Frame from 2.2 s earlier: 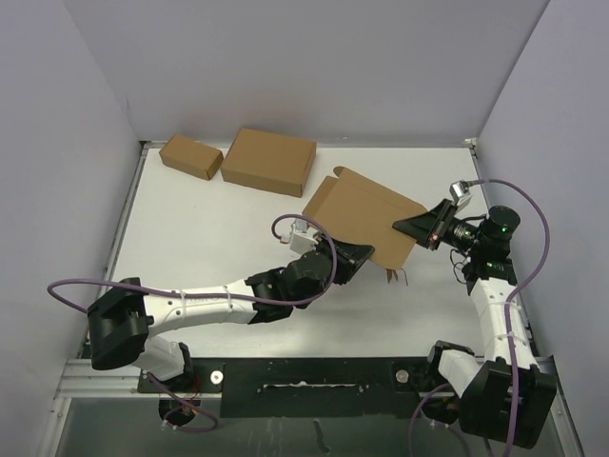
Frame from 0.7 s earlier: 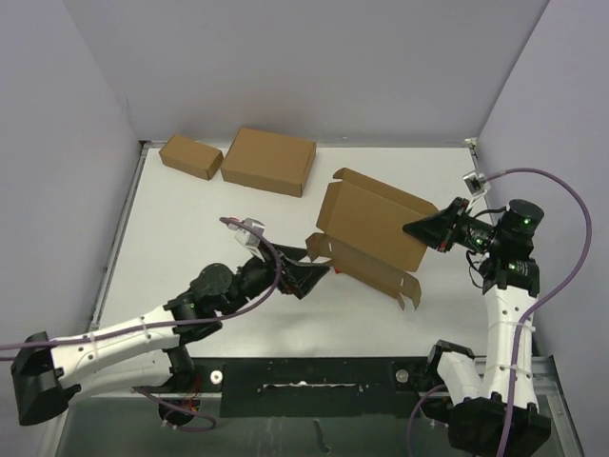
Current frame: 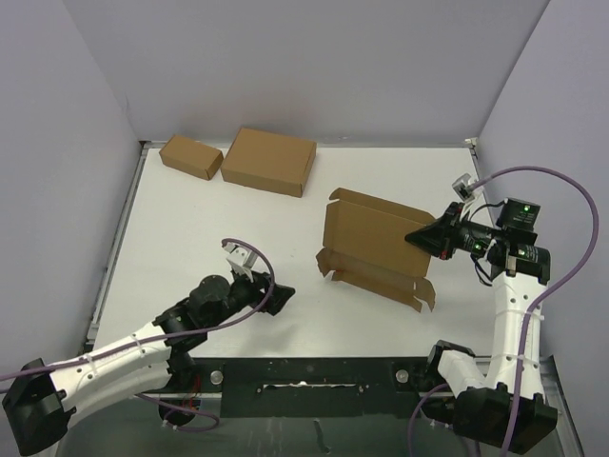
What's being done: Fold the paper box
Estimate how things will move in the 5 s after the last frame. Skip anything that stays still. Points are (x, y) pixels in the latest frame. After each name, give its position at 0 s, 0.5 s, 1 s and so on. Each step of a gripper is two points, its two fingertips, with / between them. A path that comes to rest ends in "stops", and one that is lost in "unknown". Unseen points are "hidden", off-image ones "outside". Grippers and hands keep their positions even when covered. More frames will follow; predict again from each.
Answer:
unfolded brown cardboard box: (377, 248) (378, 248) (378, 248) (378, 248) (372, 252) (358, 264) (351, 272) (349, 268) (348, 264) (346, 268) (345, 272)
robot's left gripper: (274, 278)/(293, 289) (287, 271)/(304, 282) (310, 257)/(325, 268) (321, 260)/(323, 261) (311, 263)/(312, 264) (294, 280)/(295, 281) (286, 288)/(287, 289) (288, 293)/(289, 294) (287, 275)/(288, 276) (286, 276)/(287, 276) (284, 282)/(285, 282)
robot's right gripper: (407, 235)/(408, 234) (407, 235)/(408, 234) (408, 235)/(409, 234) (408, 234)/(409, 233) (401, 232)/(402, 231) (386, 241)/(386, 239) (378, 253)/(378, 252) (376, 260)/(377, 258) (377, 242)/(377, 239) (374, 255)/(374, 253) (374, 256)/(375, 254)

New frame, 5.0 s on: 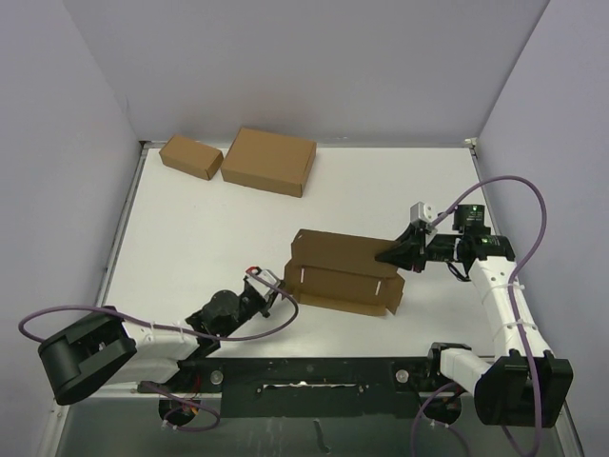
robot's left gripper: (285, 282)/(285, 283) (285, 285)/(285, 285) (276, 288)/(282, 294) (255, 286)/(262, 290) (260, 281)/(268, 285) (283, 284)/(288, 291) (286, 288)/(292, 297) (289, 287)/(296, 299) (299, 286)/(305, 298) (305, 280)/(313, 288) (308, 276)/(309, 278)

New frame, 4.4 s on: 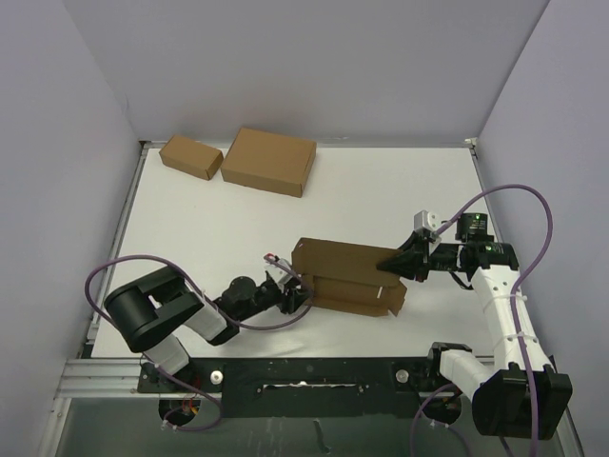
unfolded brown cardboard box: (348, 277) (350, 271) stops
robot's left gripper: (305, 280)/(313, 290) (307, 277)/(309, 279) (308, 273)/(309, 273) (302, 277)/(308, 281) (300, 276)/(307, 279) (303, 275)/(308, 278) (306, 274)/(307, 274) (304, 277)/(309, 280) (298, 268)/(312, 274) (269, 249)/(294, 258) (262, 223)/(280, 232)
robot's right gripper: (377, 265)/(377, 263) (377, 263)/(377, 261) (378, 247)/(379, 246) (379, 244)/(380, 242) (379, 243)/(380, 242) (379, 244)/(380, 242) (381, 243)/(382, 242) (380, 244)/(381, 243) (381, 245)/(382, 244) (382, 246)/(383, 245) (379, 243)/(380, 241)

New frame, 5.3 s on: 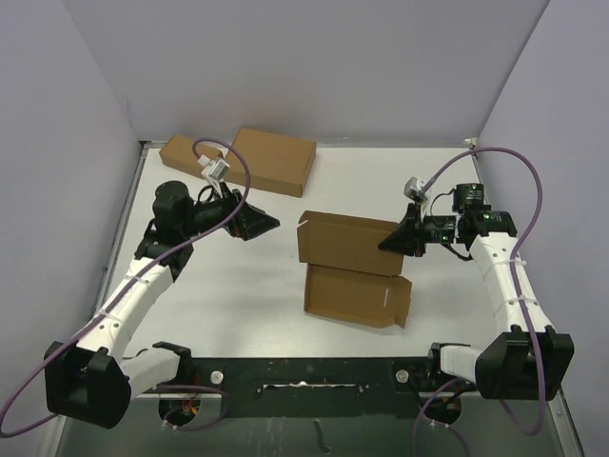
unfolded brown cardboard box: (353, 269) (352, 270) (351, 271) (350, 273) (347, 274) (333, 271) (327, 268) (323, 267) (322, 271) stops
robot's left gripper: (266, 214)/(279, 221) (284, 211)/(299, 229) (309, 225)/(315, 235) (315, 232)/(315, 233) (307, 238)/(308, 239) (292, 246)/(292, 247) (285, 248)/(285, 248) (281, 246)/(282, 247) (280, 252)/(280, 252) stops
robot's right gripper: (379, 245)/(379, 243) (377, 247)/(378, 245) (376, 248)/(376, 247) (376, 248)/(376, 247) (375, 251)/(376, 243) (385, 253)/(389, 236) (389, 258)/(396, 240) (390, 257)/(398, 239) (390, 259)/(398, 242) stops

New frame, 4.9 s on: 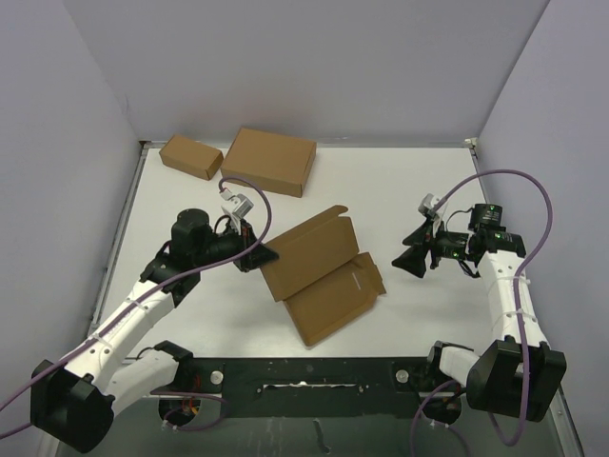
robot's right gripper: (393, 261)/(403, 242) (392, 253)/(399, 240) (389, 248)/(390, 246) (375, 260)/(376, 258) (366, 269)/(366, 267) (361, 273)/(362, 268) (359, 277)/(360, 267) (372, 264)/(374, 253) (369, 261)/(370, 258) (363, 256)/(363, 255) (350, 263)/(351, 262)

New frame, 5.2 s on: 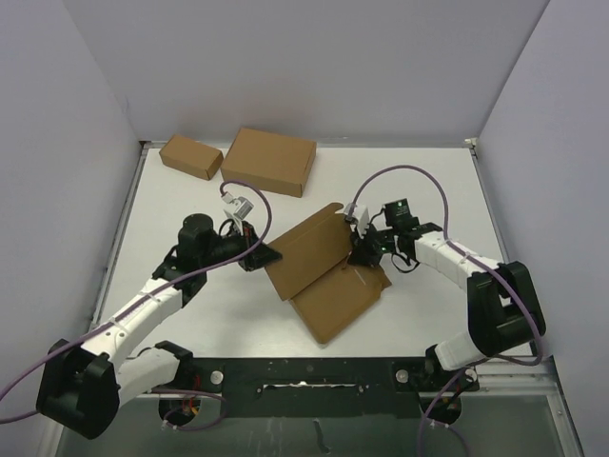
robot's right gripper: (348, 261)/(349, 260) (350, 265)/(351, 264) (381, 282)/(381, 280) (386, 295)/(386, 293) (373, 301)/(373, 299) (368, 317)/(368, 315) (379, 264)/(380, 260) (378, 274)/(383, 266) (375, 277)/(375, 276) (365, 270)/(366, 269) (358, 282)/(361, 274)

